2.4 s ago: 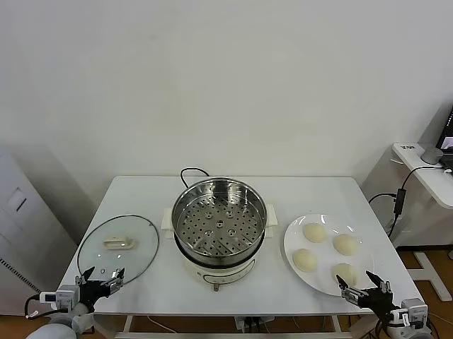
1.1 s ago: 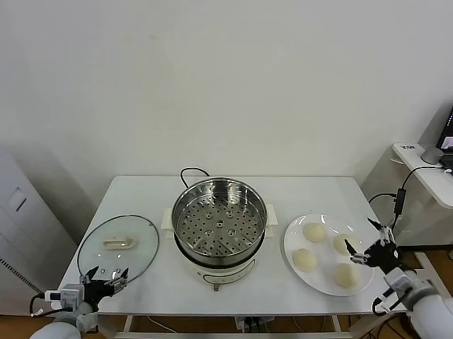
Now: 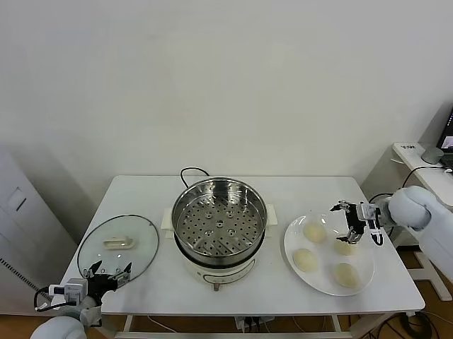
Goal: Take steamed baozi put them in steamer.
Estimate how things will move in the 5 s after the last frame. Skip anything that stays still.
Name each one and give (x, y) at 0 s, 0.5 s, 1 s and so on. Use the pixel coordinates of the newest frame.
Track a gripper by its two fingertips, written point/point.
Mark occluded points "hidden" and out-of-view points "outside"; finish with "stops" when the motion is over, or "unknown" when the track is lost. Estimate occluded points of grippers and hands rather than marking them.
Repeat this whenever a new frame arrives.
white baozi: (315, 232) (315, 232) (315, 232) (312, 228) (296, 207) (280, 185) (263, 177) (242, 188) (222, 199) stops
robot's right gripper: (330, 212)/(335, 237) (317, 216)/(324, 240) (311, 222)/(318, 243) (312, 225)/(318, 241) (309, 208)/(316, 222) (278, 172)/(289, 186) (228, 173)/(244, 182) (214, 194)/(230, 198) (211, 201)/(227, 203) (207, 201)/(232, 205) (227, 181)/(253, 189)

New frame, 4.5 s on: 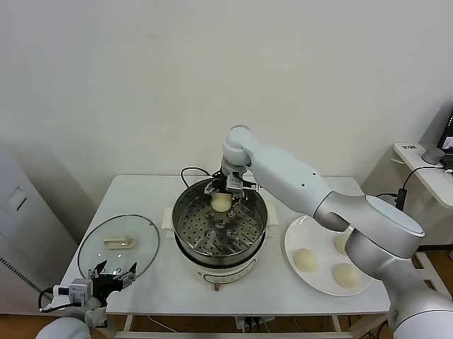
white baozi: (305, 260) (305, 260) (305, 260) (305, 260) (305, 260) (305, 260) (305, 260) (307, 255) (304, 210) (250, 181) (208, 196)
robot's right gripper: (207, 201)/(232, 205) (227, 181)/(253, 189) (286, 180)/(308, 200) (311, 209)/(324, 234) (308, 230)/(317, 255) (303, 246)/(311, 271) (302, 254)/(306, 268) (306, 242)/(309, 254) (291, 198)/(294, 211) (237, 177)/(238, 190) (207, 198)/(207, 211)

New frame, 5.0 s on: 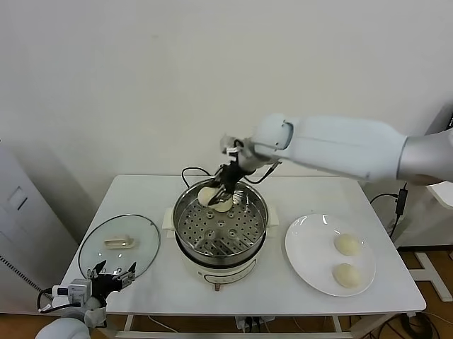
white baozi: (208, 196) (202, 213) (198, 220) stops
white baozi: (345, 275) (345, 275) (345, 275) (345, 275) (345, 275) (345, 275) (345, 275) (345, 275) (345, 274) (342, 267) (329, 236)
robot's right gripper: (207, 198)/(207, 211) (201, 214)/(201, 226) (198, 214)/(197, 230) (212, 199)/(211, 224) (286, 200)/(293, 227) (334, 227)/(345, 254) (342, 243)/(356, 270) (343, 256)/(356, 282) (339, 261)/(351, 285) (340, 267)/(346, 280) (323, 230)/(329, 243)

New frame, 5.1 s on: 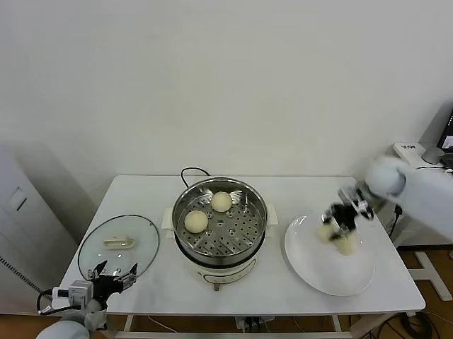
white baozi: (328, 232) (264, 189) (220, 211) (219, 235) (219, 246) stops
robot's right gripper: (316, 220)/(322, 233) (248, 183)/(257, 194) (208, 214)/(222, 220) (208, 239)/(224, 238) (205, 252)/(226, 249) (208, 222)/(237, 224) (270, 185)/(294, 202) (329, 196)/(347, 219) (342, 216)/(357, 239) (340, 225)/(353, 248) (338, 233)/(352, 255)

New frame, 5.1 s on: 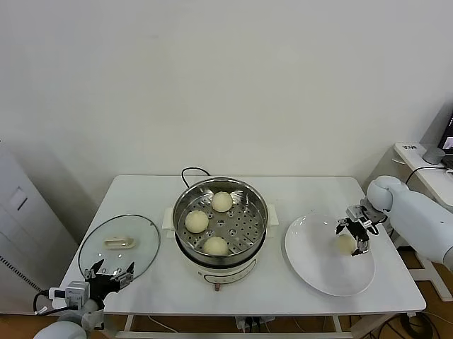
white baozi: (346, 244) (347, 243) (346, 229) (311, 204) (271, 194) (248, 204) (243, 217) (240, 223) stops
robot's left gripper: (104, 260)/(133, 262) (104, 260)/(133, 262) (103, 260)/(132, 262) (106, 261)/(135, 263) (105, 260)/(135, 263) (105, 260)/(134, 262) (104, 260)/(133, 263) (103, 262)/(132, 264) (101, 259)/(132, 260) (100, 250)/(130, 252) (100, 243)/(130, 248)
robot's right gripper: (338, 234)/(351, 255) (343, 240)/(349, 249) (341, 227)/(347, 237) (307, 199)/(311, 210) (267, 190)/(268, 200) (247, 202)/(247, 213) (242, 215)/(243, 226) (240, 213)/(240, 235) (251, 186)/(246, 210) (277, 156)/(263, 175) (318, 158)/(295, 167)

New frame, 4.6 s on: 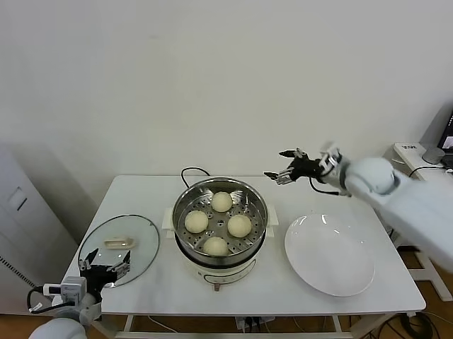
glass lid with cream handle: (118, 251) (118, 251) (118, 251) (118, 251) (118, 251) (118, 251) (118, 251) (117, 249) (113, 243) (105, 215) (119, 193)
robot's left gripper: (99, 249)/(129, 251) (100, 243)/(129, 248) (90, 236)/(116, 250) (100, 235)/(112, 253) (109, 236)/(114, 253) (113, 231)/(116, 247) (118, 222)/(121, 238) (117, 225)/(120, 234) (113, 223)/(114, 224) (100, 195)/(101, 196) (115, 170)/(115, 171)
robot's right gripper: (281, 155)/(265, 173) (328, 161)/(304, 169) (361, 199)/(335, 201) (359, 214)/(333, 215) (352, 219)/(326, 220) (350, 221)/(325, 223) (349, 224)/(324, 226) (347, 226)/(322, 228) (351, 225)/(326, 227) stops

